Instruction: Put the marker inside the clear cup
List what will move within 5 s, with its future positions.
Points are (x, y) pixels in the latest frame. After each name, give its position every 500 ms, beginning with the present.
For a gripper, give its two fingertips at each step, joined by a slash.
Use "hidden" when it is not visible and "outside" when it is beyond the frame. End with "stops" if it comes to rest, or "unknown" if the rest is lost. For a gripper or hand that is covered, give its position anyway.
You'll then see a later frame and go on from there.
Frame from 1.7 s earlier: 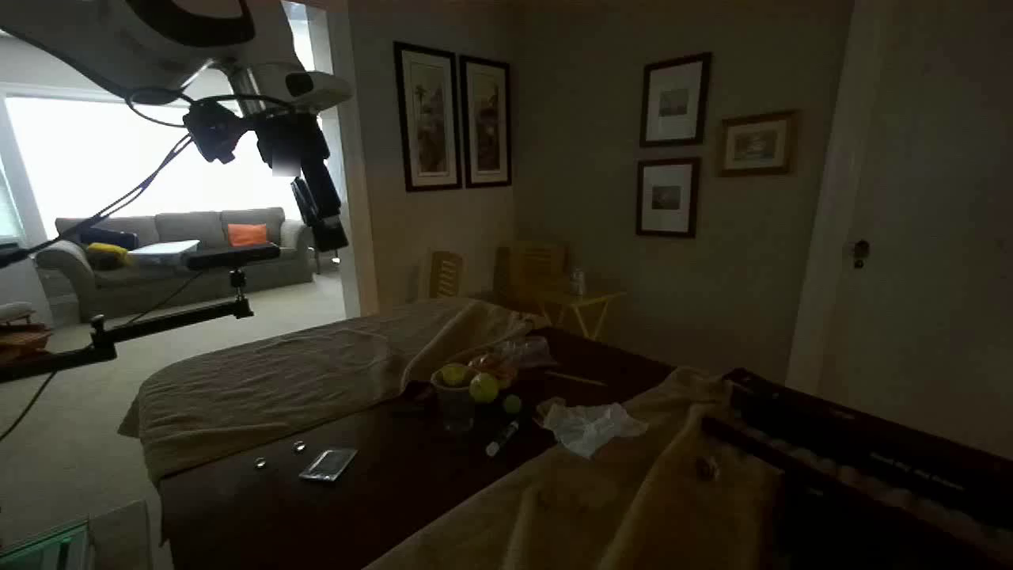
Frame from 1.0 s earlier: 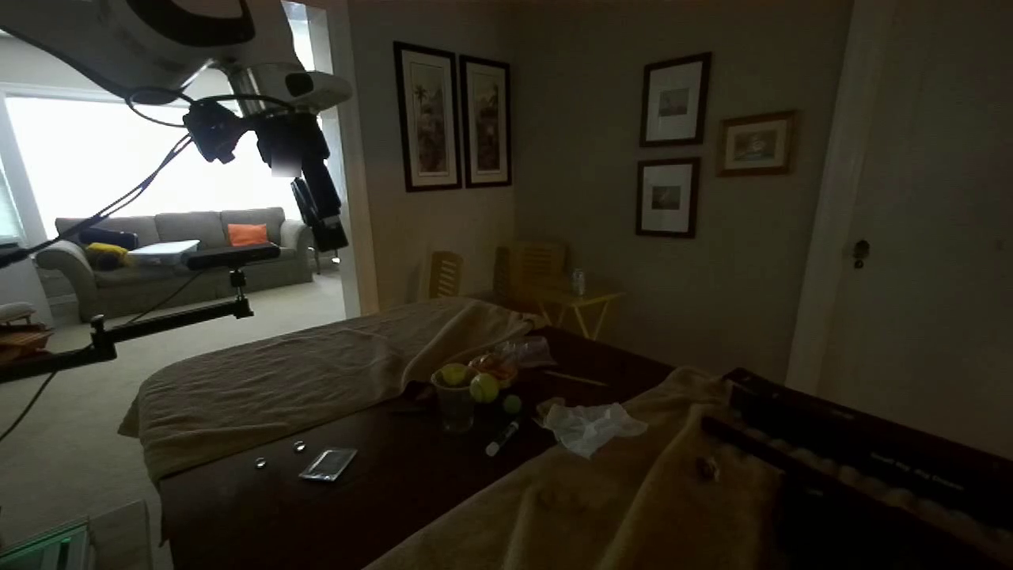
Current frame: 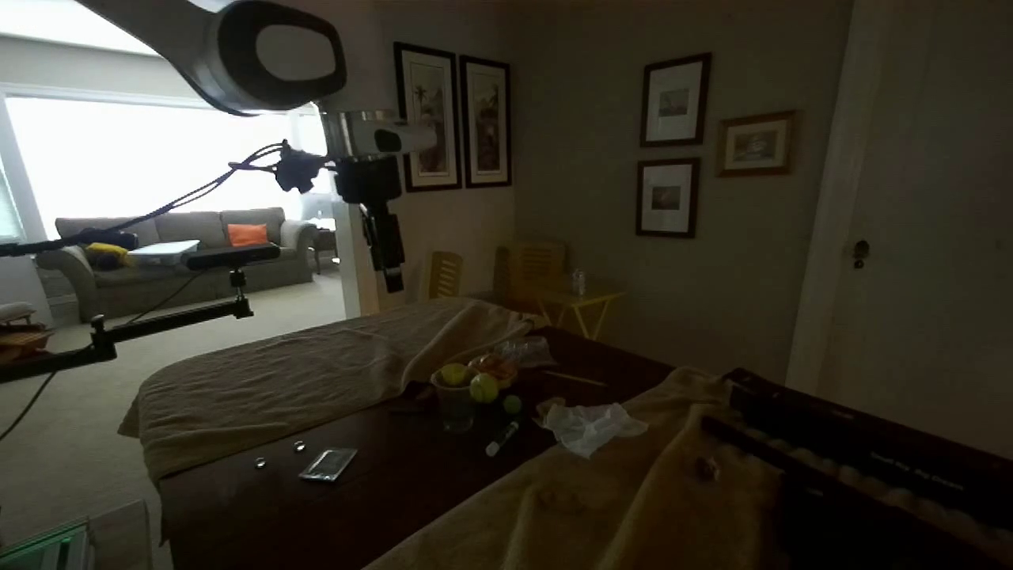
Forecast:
gripper: (397, 290)/(385, 271) (423, 324)/(406, 301) (447, 325)/(423, 302) (466, 374)/(430, 351) (466, 377)/(430, 355) (491, 398)/(449, 378) (511, 418)/(469, 398) (515, 413)/(473, 394) (524, 419)/(480, 404) (528, 425)/(484, 410) (527, 437)/(484, 422)

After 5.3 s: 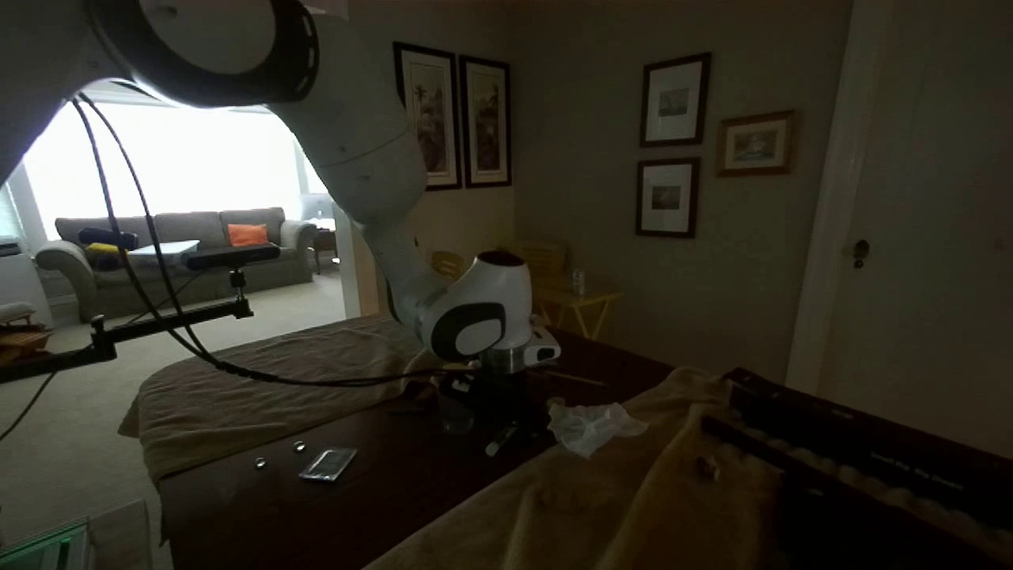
marker with white cap: (502, 439) (502, 439) (502, 439) (502, 439) (502, 439) (506, 441) (522, 448) (523, 449) (530, 448) (526, 424) (529, 389)
gripper: (528, 443)/(485, 428) (522, 436)/(484, 419) (529, 436)/(493, 417) (544, 439)/(507, 421) (544, 442)/(506, 424) (549, 448)/(511, 431) (556, 456)/(518, 439) (550, 453)/(529, 443) (543, 449)/(535, 445) (542, 420)/(534, 416) (546, 381)/(538, 378)

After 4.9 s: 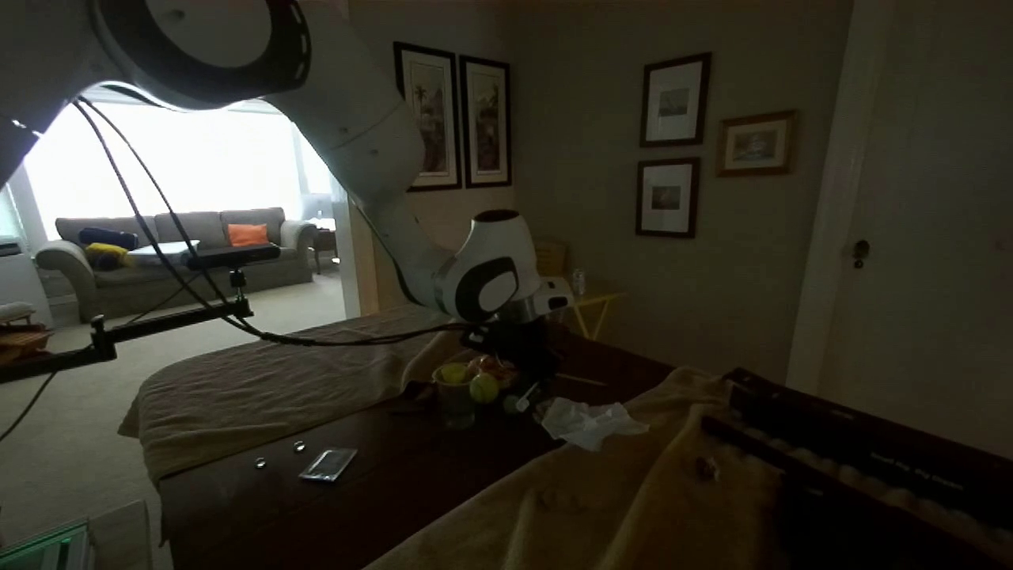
marker with white cap: (529, 394) (532, 362) (536, 356) (520, 340) (505, 325) (497, 321) (489, 316) (468, 321) (467, 338) (471, 332) (476, 323)
gripper: (545, 387)/(537, 385) (546, 355)/(538, 352) (551, 345)/(543, 345) (522, 327)/(515, 328) (514, 316)/(508, 318) (511, 317)/(505, 318) (501, 308)/(496, 310) (478, 314)/(473, 317) (477, 332)/(473, 335) (484, 338)/(480, 342) (485, 315)/(481, 319)

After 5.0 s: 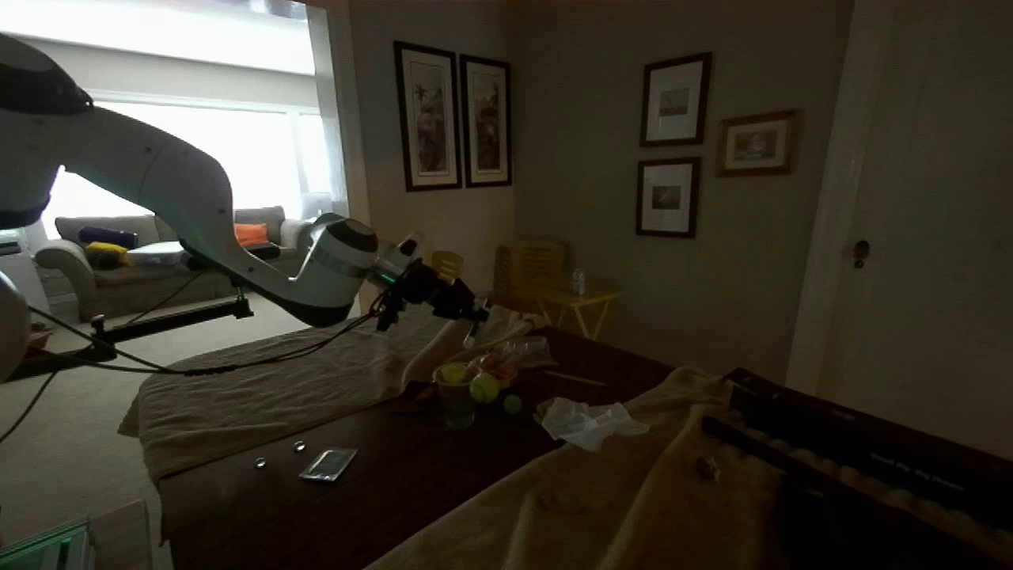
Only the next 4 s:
marker with white cap: (476, 323) (472, 321) (478, 389) (481, 420) stops
clear plastic cup: (457, 397) (457, 397) (470, 409) stops
gripper: (485, 315)/(481, 319) (480, 313)/(476, 315) (480, 310)/(471, 317) (478, 307)/(464, 318) (476, 306)/(455, 314) (487, 304)/(460, 303) (484, 295)/(454, 287) (454, 326)/(428, 308) (478, 319)/(455, 293)

